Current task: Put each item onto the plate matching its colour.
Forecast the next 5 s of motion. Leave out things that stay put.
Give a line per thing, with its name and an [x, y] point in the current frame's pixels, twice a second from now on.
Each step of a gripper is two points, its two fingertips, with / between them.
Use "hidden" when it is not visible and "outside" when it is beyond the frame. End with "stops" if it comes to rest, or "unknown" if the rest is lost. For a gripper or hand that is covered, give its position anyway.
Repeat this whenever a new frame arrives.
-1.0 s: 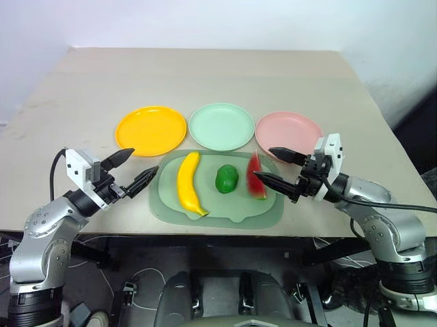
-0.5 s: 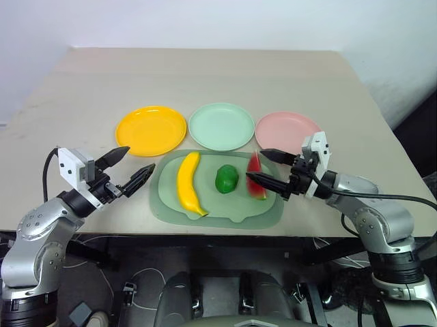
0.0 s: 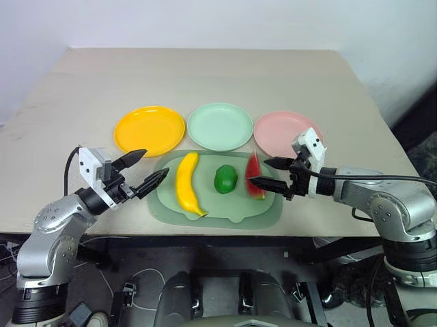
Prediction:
red watermelon slice: [255, 177] [255, 179] [264, 179] [274, 152] [285, 126] [288, 126] stops
green lime: [226, 178] [226, 178] [226, 178] [224, 179] [222, 179] [222, 179] [222, 179] [219, 180] [216, 170] [216, 140] [211, 126]
left gripper: [147, 150]/[169, 168] [155, 147]/[175, 166] [156, 147]/[176, 166] [155, 149]/[175, 167] [149, 152]/[171, 171] [143, 154]/[166, 172] [143, 152]/[165, 172] [144, 153]/[165, 171] [143, 153]/[166, 171] [142, 153]/[165, 172] [136, 156]/[161, 174]
right gripper: [264, 161]/[248, 179] [266, 172]/[247, 187] [268, 173]/[253, 187] [274, 148]/[263, 161] [285, 121]/[274, 133] [283, 119]/[265, 130] [257, 137]/[238, 147] [230, 167]/[212, 176] [218, 163]/[205, 173] [216, 133]/[206, 145] [215, 117]/[200, 132]

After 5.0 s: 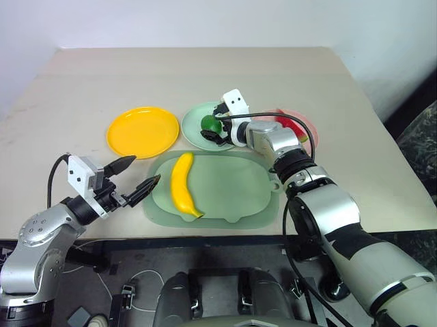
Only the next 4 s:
green lime: [211, 126] [229, 121] [232, 119] [239, 120] stops
yellow banana: [182, 185] [182, 185] [182, 185] [186, 185] [189, 184] [187, 179] [153, 145] [138, 135] [135, 137]
left gripper: [136, 156]/[161, 174] [134, 151]/[160, 168] [148, 153]/[177, 166] [165, 163]/[192, 170] [174, 170]/[202, 173] [178, 166]/[197, 167] [142, 134]/[159, 134] [126, 128]/[142, 126] [141, 126]/[168, 131]
right gripper: [215, 117]/[200, 132] [234, 125]/[213, 141] [240, 156]/[226, 183] [245, 160]/[233, 188] [248, 157]/[236, 184] [248, 152]/[236, 179] [247, 148]/[234, 175] stops

